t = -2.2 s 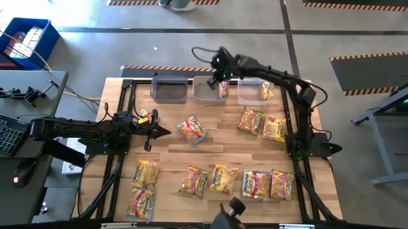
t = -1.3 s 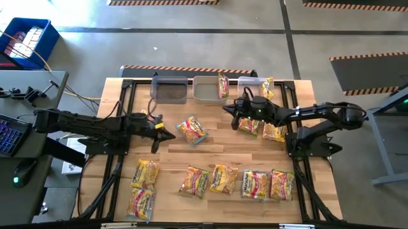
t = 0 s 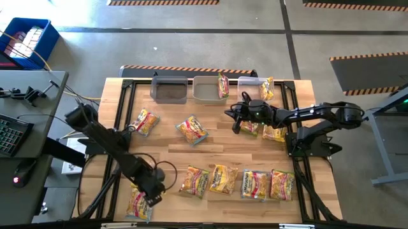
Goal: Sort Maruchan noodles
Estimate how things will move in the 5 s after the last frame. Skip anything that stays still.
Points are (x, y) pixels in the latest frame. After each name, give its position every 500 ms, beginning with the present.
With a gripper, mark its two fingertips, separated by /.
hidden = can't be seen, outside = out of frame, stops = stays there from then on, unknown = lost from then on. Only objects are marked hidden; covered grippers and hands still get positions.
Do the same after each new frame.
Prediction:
blue-edged noodle packet with silver back: (141, 204) (141, 204) (146, 207) (147, 207) (148, 206) (147, 206) (143, 208) (152, 204) (171, 185) (186, 159) (195, 144)
robot's left gripper: (148, 192)/(151, 198) (149, 191)/(152, 196) (157, 196)/(157, 197) (160, 192)/(161, 196) (162, 188)/(163, 195) (162, 191)/(162, 198) (160, 195)/(159, 200) (163, 195)/(163, 195) (177, 169)/(177, 169) (186, 147)/(186, 147) (193, 132)/(193, 132)
robot's right gripper: (224, 112)/(224, 112) (222, 113)/(222, 113) (222, 113)/(222, 113) (223, 114)/(223, 113) (222, 114)/(222, 114) (222, 114)/(222, 114) (222, 114)/(222, 114) (222, 114)/(222, 114) (222, 118)/(222, 118) (216, 128)/(217, 124) (208, 140)/(209, 132)

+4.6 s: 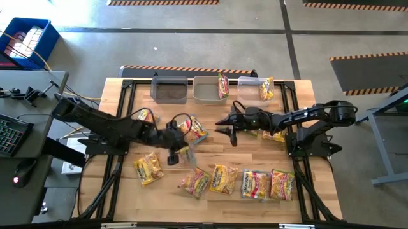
blue-edged noodle packet with silver back: (188, 156) (196, 141) (198, 134) (201, 130) (202, 129) (200, 128) (195, 126) (190, 123) (187, 122) (187, 124) (187, 125)
blue-edged orange noodle packet: (192, 130) (192, 129) (192, 128) (192, 127) (192, 127) (191, 126) (191, 126) (189, 124) stops
robot's left gripper: (188, 144)/(188, 144) (194, 129)/(194, 129) (195, 126)/(195, 126) (197, 121)/(197, 121) (198, 120)/(198, 120) (198, 117)/(198, 117) (192, 110)/(194, 114) (181, 120)/(186, 124) (176, 124)/(182, 126) (175, 127)/(182, 126) (175, 122)/(182, 120)
robot's right gripper: (215, 130)/(215, 125) (205, 140)/(207, 133) (211, 141)/(212, 133) (211, 143)/(212, 135) (203, 138)/(206, 130) (202, 135)/(203, 132) (198, 128)/(198, 128) (192, 119)/(192, 119) (188, 130)/(188, 130) stops

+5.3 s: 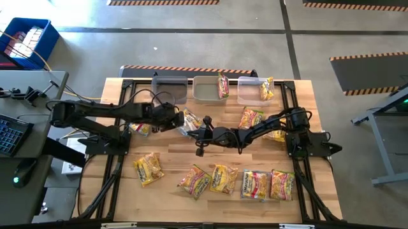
blue-edged noodle packet with silver back: (187, 125) (187, 125) (183, 124) (171, 134) (171, 135) (172, 134) (173, 133) (175, 131) (176, 128) (163, 101) (164, 89)
robot's left gripper: (176, 127)/(183, 124) (176, 122)/(182, 121) (175, 116)/(175, 116) (161, 123)/(163, 123) (156, 143)/(159, 143) (155, 136)/(160, 137) (163, 134)/(167, 133) (167, 131)/(168, 131) (175, 123)/(175, 123) (163, 96)/(163, 96) (163, 79)/(163, 79)

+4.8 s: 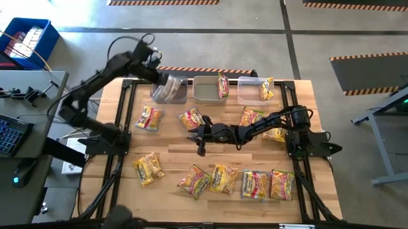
blue-edged noodle packet with silver back: (166, 90) (161, 88) (153, 87) (153, 84) (156, 83) (158, 83) (155, 85) (156, 88) (159, 90) stops
robot's left gripper: (165, 82)/(165, 82) (157, 80)/(157, 80) (151, 76)/(151, 76) (154, 69)/(154, 69) (157, 72)/(157, 72) (156, 75)/(156, 75) (152, 76)/(152, 76) (152, 79)/(152, 79) (158, 80)/(158, 80) (156, 81)/(160, 83) (158, 83)/(164, 86)

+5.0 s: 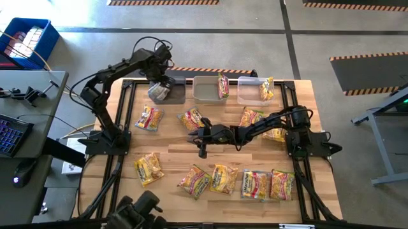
blue-edged noodle packet with silver back: (159, 90) (159, 90) (160, 91) (160, 93) (159, 94) (158, 96) (156, 99) (157, 99) (159, 96) (160, 91) (160, 86)
robot's left gripper: (158, 83)/(164, 86) (156, 84)/(162, 87) (160, 87)/(160, 87) (160, 88)/(160, 88) (160, 90)/(160, 90) (157, 90)/(157, 90) (154, 94)/(154, 94) (153, 90)/(155, 91) (159, 88)/(161, 89) (166, 112)/(166, 112) (162, 102)/(162, 102)
robot's right gripper: (187, 141)/(188, 136) (187, 141)/(188, 136) (187, 141)/(188, 136) (188, 141)/(189, 136) (188, 142)/(189, 136) (188, 142)/(189, 136) (189, 143)/(189, 138) (189, 143)/(189, 138) (191, 141)/(191, 136) (194, 134)/(194, 133) (195, 131)/(195, 131)

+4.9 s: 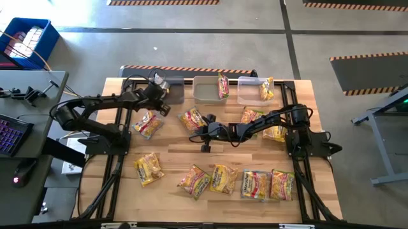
green and pink noodle packet: (194, 182) (194, 182) (194, 182) (194, 182) (194, 182) (194, 182) (194, 182) (194, 182) (193, 182) (195, 170) (198, 161)
robot's left gripper: (162, 104)/(162, 104) (162, 101)/(162, 101) (169, 99)/(169, 99) (177, 108)/(177, 108) (185, 121)/(185, 121) (191, 141)/(191, 141) (200, 164)/(197, 167) (205, 173)/(202, 177) (203, 175)/(201, 178) (201, 161)/(201, 161) (204, 140)/(204, 140)
robot's right gripper: (195, 132)/(195, 131) (196, 132)/(196, 132) (197, 128)/(197, 128) (206, 125)/(206, 125) (221, 134)/(221, 134) (217, 148)/(217, 144) (221, 148)/(221, 148) (222, 148)/(222, 148) (222, 148)/(222, 148) (221, 145)/(221, 145) (218, 150)/(219, 146)

